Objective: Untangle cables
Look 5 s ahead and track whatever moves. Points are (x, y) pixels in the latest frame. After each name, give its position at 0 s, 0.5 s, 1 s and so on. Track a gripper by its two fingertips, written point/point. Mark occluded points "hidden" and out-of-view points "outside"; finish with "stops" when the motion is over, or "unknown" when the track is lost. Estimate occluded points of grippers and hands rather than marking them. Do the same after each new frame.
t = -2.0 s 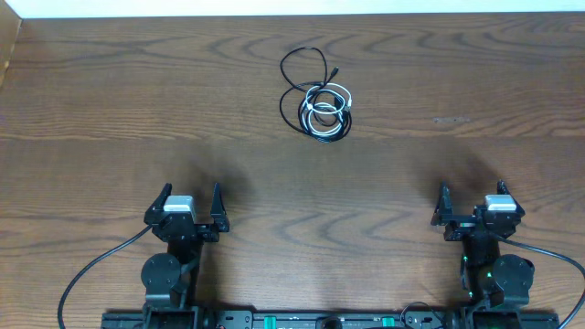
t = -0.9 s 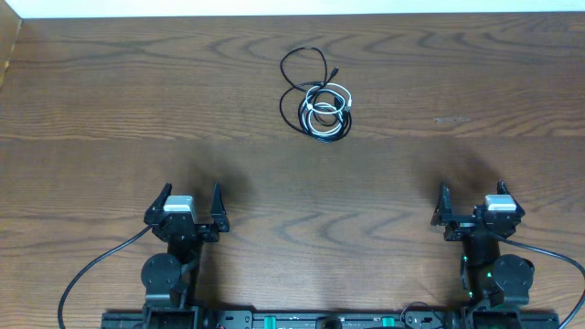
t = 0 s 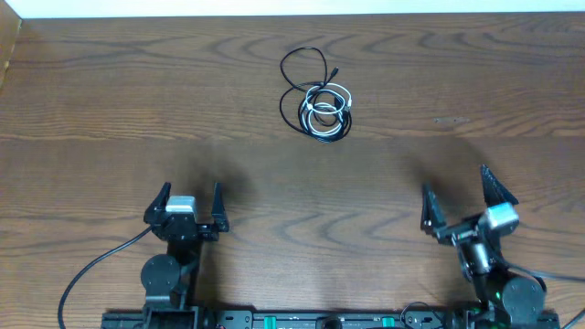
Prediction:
white cable: (324, 110) (324, 110) (324, 110) (324, 110) (324, 110) (324, 110) (324, 110) (324, 110) (324, 110) (322, 109) (315, 95)
robot's left gripper: (171, 183)/(217, 185) (168, 161)/(224, 179) (231, 129)/(268, 151) (218, 126)/(258, 125) (222, 130)/(261, 122) (225, 136)/(262, 126) stops
robot's right gripper: (425, 186)/(478, 168) (431, 195)/(495, 161) (401, 144)/(434, 110) (355, 123)/(390, 120) (331, 99)/(364, 101) (328, 108)/(349, 118) (330, 104)/(345, 114) (334, 105)/(348, 115) (333, 104)/(345, 112) (336, 105)/(336, 105) (325, 66)/(325, 66)

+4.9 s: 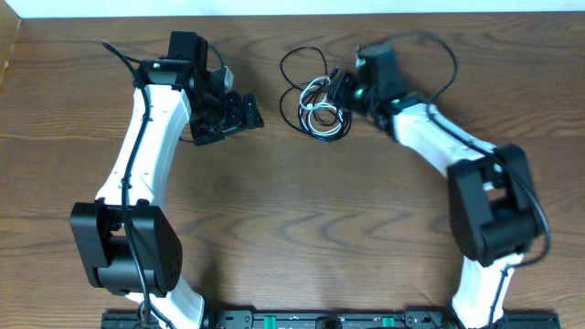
white cable: (319, 104) (301, 57) (339, 133) (340, 144) (340, 146) (340, 146) (340, 146) (329, 111) (336, 98) (331, 76) (334, 79)
black USB cable: (311, 93) (314, 92) (314, 91) (314, 91) (314, 91) (314, 91) (314, 91) (314, 90) (327, 105) (331, 114) (332, 117)
thin black cable: (324, 115) (335, 112) (335, 112) (335, 112) (335, 112) (335, 112) (335, 112) (339, 111) (354, 146) (339, 144) (337, 141)
robot's left gripper: (225, 136)/(262, 124) (243, 134)/(276, 120) stops
robot's right gripper: (327, 84)/(327, 84) (318, 25)/(318, 25) outside (353, 21)/(359, 28) (344, 104)/(379, 92) (335, 122)/(354, 109) (343, 115)/(345, 113) (345, 63)/(345, 63) (346, 9)/(346, 9) (362, 30)/(362, 30) outside

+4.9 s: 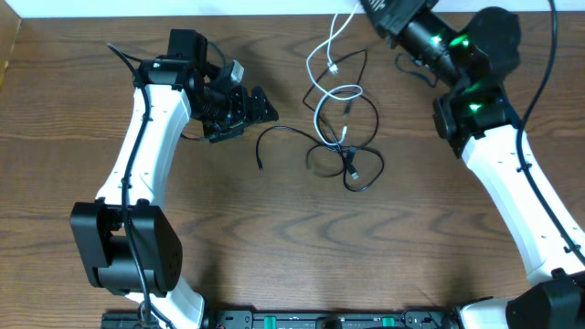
white cable: (333, 79) (340, 80) (344, 83) (338, 89) (341, 86) (350, 87) (350, 88) (348, 93) (336, 97) (324, 89) (318, 68)
robot's left gripper: (244, 131)/(277, 117) (244, 131)/(277, 117) (261, 126)/(286, 118) (307, 105)/(328, 118) (314, 91)/(336, 108) (311, 84)/(335, 100) (333, 95)/(344, 104) (338, 102)/(341, 105) (336, 101)/(337, 102) (325, 51)/(326, 52) outside
robot's right gripper: outside outside (347, 9)/(347, 9) (349, 6)/(349, 6) (353, 3)/(353, 3) (366, 0)/(366, 0) (365, 1)/(365, 1) (365, 2)/(365, 2) (384, 23)/(384, 28) (412, 73)/(426, 96) (377, 115)/(413, 134)

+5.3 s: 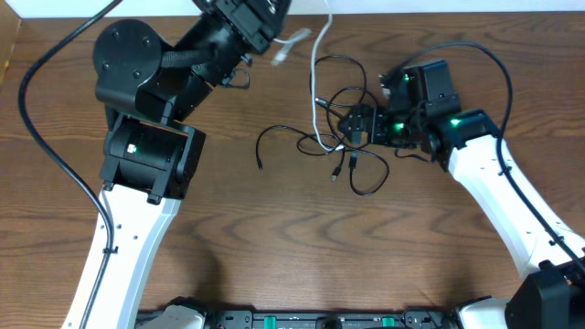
white cable: (308, 66) (286, 68) (250, 58) (206, 45) (195, 35) (153, 47) (131, 53) (129, 50) (129, 47) (129, 43) (129, 38)
robot's left gripper: outside outside outside outside outside (105, 10)/(113, 4) (51, 73)/(90, 55) (113, 63)/(147, 45) (128, 90)/(158, 74) (142, 80)/(152, 73) (144, 50)/(159, 37)
robot's right gripper: (338, 125)/(375, 130) (318, 137)/(356, 139) (321, 141)/(359, 144) (319, 137)/(358, 141) (319, 147)/(355, 150) (309, 148)/(345, 150) (304, 149)/(341, 150) stops

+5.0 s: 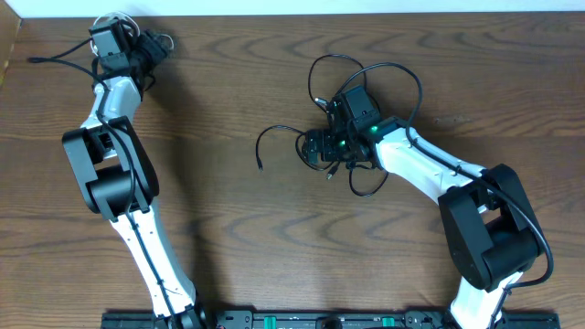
black USB cable: (328, 113) (328, 113) (329, 113) (329, 113) (329, 113) (329, 113) (329, 113) (339, 103) (363, 78) (343, 56) (332, 54)
robot's left gripper: (144, 52)/(162, 35) (140, 60)/(168, 37) (161, 54)/(188, 28) (263, 108)/(298, 99) (313, 142)/(350, 155) (328, 160)/(353, 173) (339, 163)/(343, 165) (344, 155)/(345, 156) (367, 63)/(369, 64) (335, 15)/(337, 16) (328, 20)/(331, 21)
robot's right gripper: (303, 151)/(340, 151) (303, 151)/(340, 151) (311, 148)/(346, 151) (362, 123)/(395, 138) (416, 110)/(444, 139) (435, 109)/(461, 140) stops

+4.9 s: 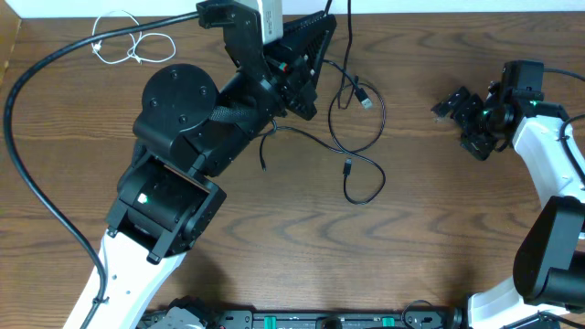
black USB cable: (335, 53) (320, 60) (296, 73) (280, 90) (259, 75) (275, 77) (284, 87) (279, 94) (292, 111) (297, 127) (294, 134)
robot's left gripper: (328, 20)/(331, 21) (302, 28)/(304, 28) (286, 32)/(288, 32) (257, 26)/(259, 26) (249, 26)/(251, 26) (263, 27)/(265, 26) (270, 28)/(272, 27) (223, 59)/(230, 55) (215, 96)/(250, 90) (225, 93)/(257, 82) (212, 93)/(234, 75)
robot's right gripper: (436, 109)/(461, 140) (402, 94)/(425, 113) (301, 122)/(319, 102) (301, 148)/(308, 121) (317, 126)/(336, 110) (285, 140)/(298, 112) (291, 121)/(292, 121) (299, 117)/(299, 117) (297, 123)/(297, 123) (296, 137)/(296, 137) (280, 164)/(280, 164)

